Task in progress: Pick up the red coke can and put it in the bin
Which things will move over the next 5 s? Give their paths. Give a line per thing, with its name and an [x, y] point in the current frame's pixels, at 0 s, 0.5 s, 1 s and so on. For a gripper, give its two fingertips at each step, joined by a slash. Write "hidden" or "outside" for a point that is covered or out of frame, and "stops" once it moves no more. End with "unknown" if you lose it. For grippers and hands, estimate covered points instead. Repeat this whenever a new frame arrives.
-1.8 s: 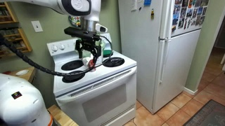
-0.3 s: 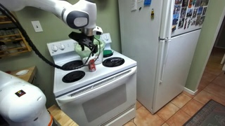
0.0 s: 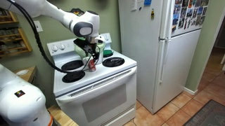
gripper: [94, 62]/[87, 57] [93, 63]/[89, 56] [91, 65]/[90, 58] [89, 64]/[89, 57] [89, 65]/[90, 57] [88, 66]/[90, 58] [87, 66]/[90, 59] [87, 66]/[90, 60] [88, 66]/[91, 60] [88, 63]/[91, 57] [87, 62]/[90, 56]

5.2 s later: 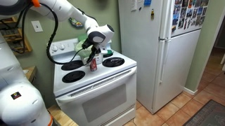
gripper: [88, 63]/[91, 57] [87, 65]/[91, 59] [88, 66]/[91, 60] [89, 66]/[91, 61] [89, 66]/[91, 61] [90, 61]/[93, 55] [90, 60]/[92, 54] [93, 61]/[91, 54] [93, 60]/[89, 54] stops

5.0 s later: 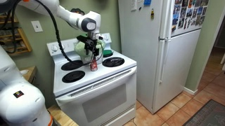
gripper: [94, 59]/[88, 55] [96, 57]/[87, 55] [97, 59]/[87, 58] [97, 60]/[87, 60] [96, 62]/[88, 62] [94, 62]/[91, 62] [96, 60]/[91, 60] [98, 58]/[89, 58] [97, 61]/[88, 60] [96, 61]/[90, 61] [93, 61]/[93, 61]

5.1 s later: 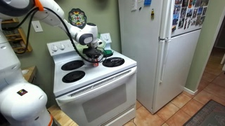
red coke can: [95, 61] [96, 61] [96, 62] [95, 62] [95, 61] [96, 55] [92, 43] [88, 35] hidden hidden hidden
gripper: [94, 61]/[92, 61] [98, 59]/[92, 59] [98, 59]/[89, 58] [99, 59]/[91, 59] [98, 60]/[92, 60] [99, 55]/[94, 56] [96, 38]/[91, 39] [88, 36]/[82, 35] [89, 39]/[82, 37] [91, 35]/[83, 33] [93, 40]/[85, 38]

